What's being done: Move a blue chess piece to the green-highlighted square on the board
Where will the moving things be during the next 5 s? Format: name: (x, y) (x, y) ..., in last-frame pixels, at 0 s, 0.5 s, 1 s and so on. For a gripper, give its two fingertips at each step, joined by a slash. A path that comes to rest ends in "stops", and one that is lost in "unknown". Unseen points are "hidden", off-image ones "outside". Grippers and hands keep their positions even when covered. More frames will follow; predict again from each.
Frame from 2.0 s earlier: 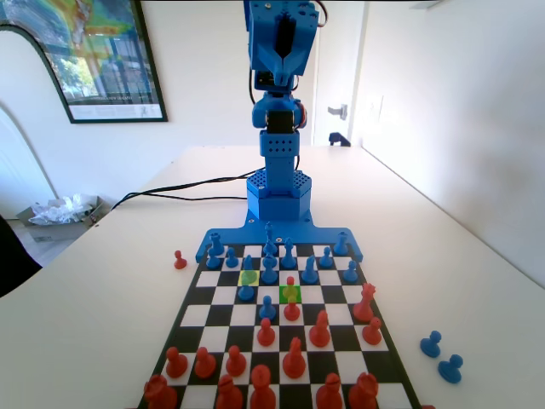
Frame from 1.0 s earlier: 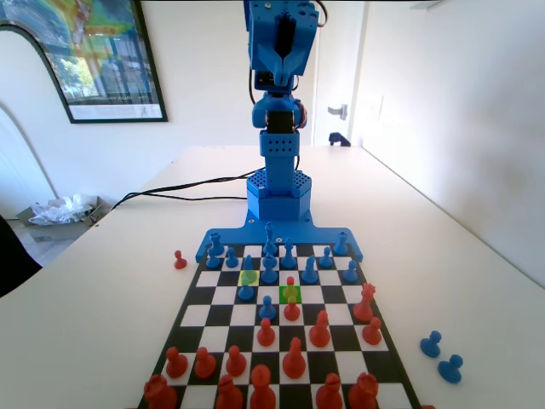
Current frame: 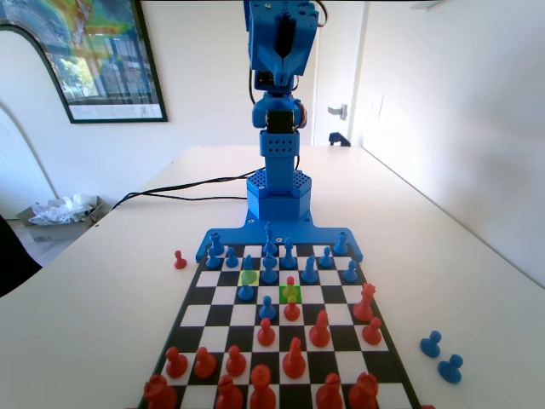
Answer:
red pawn: (290, 289) (290, 289) (290, 289) (290, 289) (290, 289) (290, 289) (290, 289) (290, 289) (290, 289) (273, 282) (237, 267)
gripper: (282, 117)/(282, 116) (283, 117)/(283, 117) (302, 89)/(302, 89) (295, 151)/(295, 151) (304, 232)/(303, 232) (290, 274)/(288, 276) (290, 288)/(287, 294) (290, 298)/(287, 305) (290, 300)/(287, 307) (290, 304)/(289, 306) (289, 293)/(288, 295)

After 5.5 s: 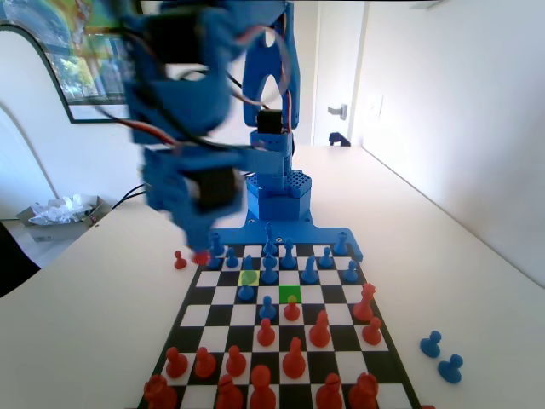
red pawn: (200, 252) (137, 224) (148, 258) (159, 265) (169, 272) (174, 274) stops
gripper: (215, 278)/(212, 280) (147, 242)/(144, 242) (152, 273)/(149, 274) (181, 282)/(178, 283) (177, 288)/(175, 289) (185, 285)/(175, 289) (175, 276)/(165, 281) (177, 250)/(172, 253) (223, 242)/(219, 244) (257, 259)/(255, 262) (248, 273)/(245, 277)

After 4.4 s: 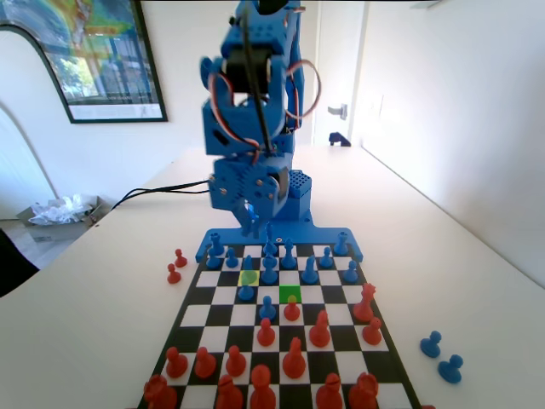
blue knight: (249, 270) (249, 270) (249, 270) (249, 270) (249, 270) (249, 270) (247, 268) (252, 260) (275, 261) (286, 273) (288, 282)
gripper: (255, 256)/(253, 259) (248, 270)/(244, 274) (251, 276)/(248, 280) (252, 280)/(249, 284) (252, 283)/(250, 288) (249, 287)/(247, 291) (250, 285)/(249, 286) (256, 266)/(255, 268) (290, 273)/(289, 274) (296, 291)/(296, 293) (293, 292)/(292, 294)

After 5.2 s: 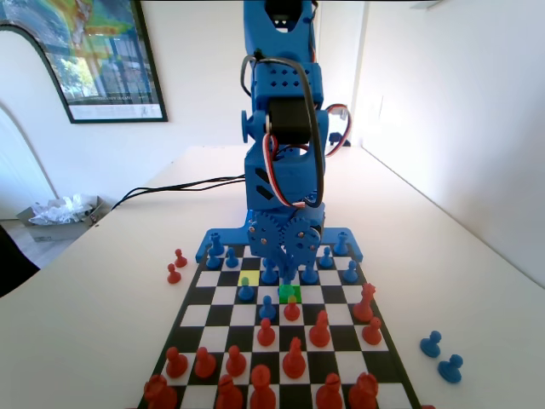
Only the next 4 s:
gripper: (290, 294)/(290, 296) (289, 298)/(286, 305) (290, 298)/(283, 310) (285, 243)/(285, 243) (281, 138)/(281, 138) (284, 126)/(284, 126) (285, 120)/(285, 120) (281, 119)/(283, 111) (281, 119)/(283, 111)

